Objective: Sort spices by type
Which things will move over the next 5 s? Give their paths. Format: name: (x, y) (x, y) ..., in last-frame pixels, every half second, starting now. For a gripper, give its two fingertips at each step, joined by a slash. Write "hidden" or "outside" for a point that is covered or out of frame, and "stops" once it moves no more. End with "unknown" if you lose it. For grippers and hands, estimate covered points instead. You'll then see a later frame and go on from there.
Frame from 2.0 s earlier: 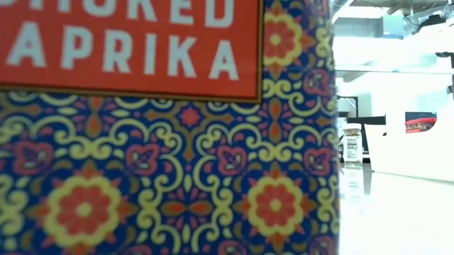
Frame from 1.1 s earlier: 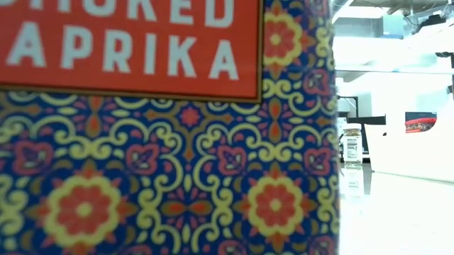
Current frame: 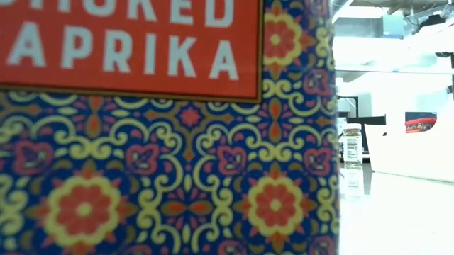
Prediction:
smoked paprika tin: (165, 122) (165, 122) (165, 122) (165, 122) (165, 122) (165, 122) (165, 122) (165, 122) (180, 121) (192, 122) (194, 123)
robot's left gripper: (88, 44)/(82, 33) (94, 35)/(87, 25) (117, 7)/outside (149, 53)/(147, 39) (149, 50)/(147, 37) (135, 65)/(129, 54) (126, 71)/(116, 61) (121, 79)/(111, 71) (119, 80)/(109, 72) stops
robot's right gripper: outside/(266, 11) (275, 21)/(280, 35) (278, 23)/(286, 45) (315, 51)/(320, 63) (341, 48)/(348, 62) outside outside outside outside/(145, 12) outside outside

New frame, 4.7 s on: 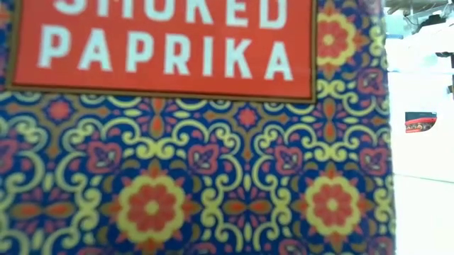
smoked paprika tin: (194, 123) (194, 123) (194, 123) (194, 123) (194, 123) (194, 123) (194, 123) (194, 123) (204, 120) (213, 119) (210, 122)
robot's right gripper: outside outside outside/(169, 3) outside/(178, 16) outside/(187, 19) outside/(236, 21) outside outside outside/(190, 32) outside/(178, 21) outside/(229, 66)

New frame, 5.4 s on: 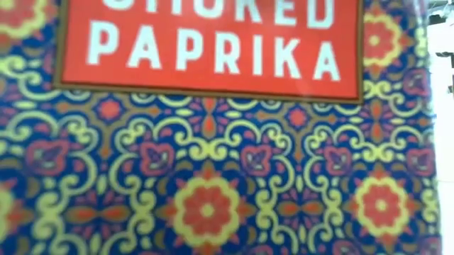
smoked paprika tin: (215, 122) (138, 114) hidden hidden (344, 18) (386, 59) (400, 83) (405, 108) (404, 132) (406, 142) (407, 142)
robot's left gripper: (118, 88)/(109, 81) (117, 89)/(109, 82) (118, 89)/(109, 82) (119, 89)/(112, 82) (127, 87)/(123, 82) (131, 89)/(130, 83) stops
robot's right gripper: outside/(228, 96) outside/(183, 44) outside outside (347, 1)/(356, 4) (370, 45)/(395, 53) (379, 75)/(408, 75) (383, 96)/(412, 97) (381, 117)/(411, 119) (378, 117)/(412, 119) (380, 100)/(414, 99)

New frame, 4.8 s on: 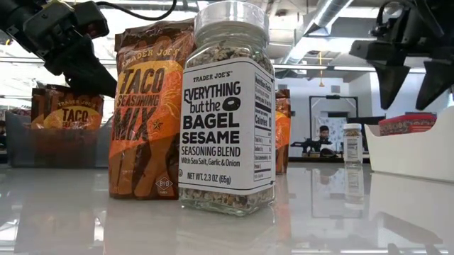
robot's right gripper: (380, 108)/(414, 108) (372, 84)/(402, 84) (343, 68)/(372, 78) (339, 68)/(367, 78) (339, 68)/(367, 78) (340, 67)/(368, 78) outside outside outside outside outside

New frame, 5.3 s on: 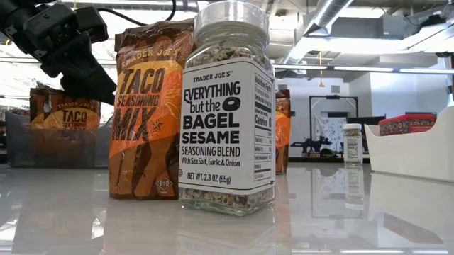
robot's left gripper: (126, 97)/(125, 85) (126, 97)/(125, 85) (126, 97)/(125, 85) (127, 97)/(126, 85) (126, 97)/(126, 85) (126, 97)/(126, 85) (126, 97)/(126, 85) (126, 97)/(126, 85) (126, 97)/(126, 85) (126, 97)/(126, 85) (124, 92)/(121, 76)
robot's right gripper: outside outside outside outside outside outside outside outside outside outside (339, 4)/(360, 29)

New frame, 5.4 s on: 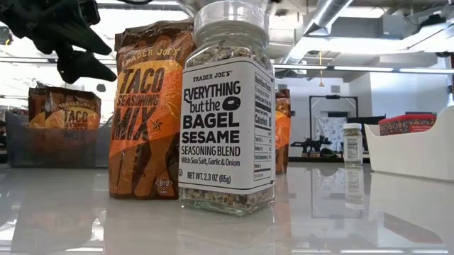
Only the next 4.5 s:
robot's left gripper: (123, 72)/(119, 50) (113, 46)/(103, 21) (134, 47)/(126, 26) (180, 31)/(177, 1) (236, 28)/(241, 2) (240, 25)/(246, 1) (251, 9)/outside (251, 7)/outside (249, 10)/outside (248, 14)/outside
robot's right gripper: outside/(224, 3) (184, 17)/(197, 37) (208, 21)/(218, 40) outside/(230, 13) outside/(248, 7) outside/(254, 9) outside/(238, 3) outside/(234, 1) outside/(235, 2) outside/(250, 11)

